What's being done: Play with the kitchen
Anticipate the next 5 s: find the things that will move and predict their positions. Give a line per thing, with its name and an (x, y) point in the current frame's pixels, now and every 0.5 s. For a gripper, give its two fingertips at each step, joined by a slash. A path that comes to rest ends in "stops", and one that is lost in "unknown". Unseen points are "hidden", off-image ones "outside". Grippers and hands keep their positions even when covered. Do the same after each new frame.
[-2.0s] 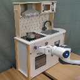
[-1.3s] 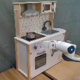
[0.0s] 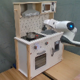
gripper: (45, 25)/(51, 28) (44, 24)/(49, 28) (42, 23)/(47, 28) (40, 22)/(46, 27) (40, 22)/(45, 27) (39, 24)/(45, 28) (38, 26)/(44, 30) (36, 27)/(42, 31) (35, 27)/(41, 31) (34, 27)/(40, 31) (33, 28)/(40, 31)

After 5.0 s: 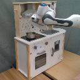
small silver pot: (31, 35) (31, 35) (31, 35) (31, 35) (31, 35) (31, 35) (31, 35) (30, 34) (32, 33) (35, 32) (38, 30)
gripper: (33, 28)/(40, 31) (33, 30)/(39, 32) (32, 31)/(38, 33) (31, 33)/(38, 35) (31, 34)/(37, 35) (30, 35)/(37, 36) (34, 36)/(34, 36) (34, 35)/(34, 35) (37, 34)/(37, 34) (40, 33)/(40, 33) (43, 30)/(43, 30)

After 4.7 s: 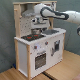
small silver pot: (36, 31) (39, 30) (43, 28) (46, 27) (47, 28) (48, 28) (49, 29) (50, 30) (50, 31) (51, 31) (52, 32)
gripper: (41, 32)/(41, 32) (45, 29)/(45, 29) (48, 27)/(48, 27) (51, 26)/(51, 26) (52, 27)/(52, 27) (52, 28)/(52, 28) (53, 29)/(53, 29) (54, 29)/(54, 29) (55, 30)/(55, 30) (56, 31)/(56, 31) (57, 32)/(57, 32)

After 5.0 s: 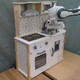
small silver pot: (52, 32) (54, 31) (55, 31) (56, 31) (55, 30) (55, 30) (54, 30) (53, 30) (52, 30) (51, 30) (50, 31)
gripper: (57, 32)/(57, 32) (58, 32)/(58, 32) (59, 32)/(59, 32) (60, 31)/(60, 31) (59, 31)/(59, 31) (58, 30)/(58, 30) (57, 30)/(57, 30) (56, 30)/(56, 30) (55, 31)/(55, 31) (54, 31)/(54, 31) (53, 32)/(53, 32)

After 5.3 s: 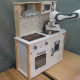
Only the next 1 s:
gripper: (52, 33)/(52, 33) (50, 33)/(55, 34) (48, 33)/(53, 34)

